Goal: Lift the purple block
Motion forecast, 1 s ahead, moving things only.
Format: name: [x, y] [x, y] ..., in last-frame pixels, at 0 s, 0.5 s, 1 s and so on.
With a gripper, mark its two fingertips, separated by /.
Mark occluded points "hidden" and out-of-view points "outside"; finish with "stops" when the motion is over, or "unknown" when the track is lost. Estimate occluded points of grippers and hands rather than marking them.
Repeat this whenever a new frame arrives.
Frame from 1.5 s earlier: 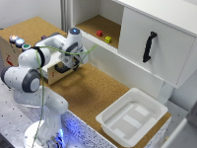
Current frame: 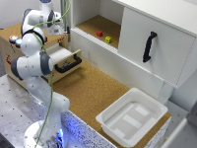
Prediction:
gripper: [57, 31]/[46, 32] [53, 29]/[43, 33] [49, 31]/[40, 36]

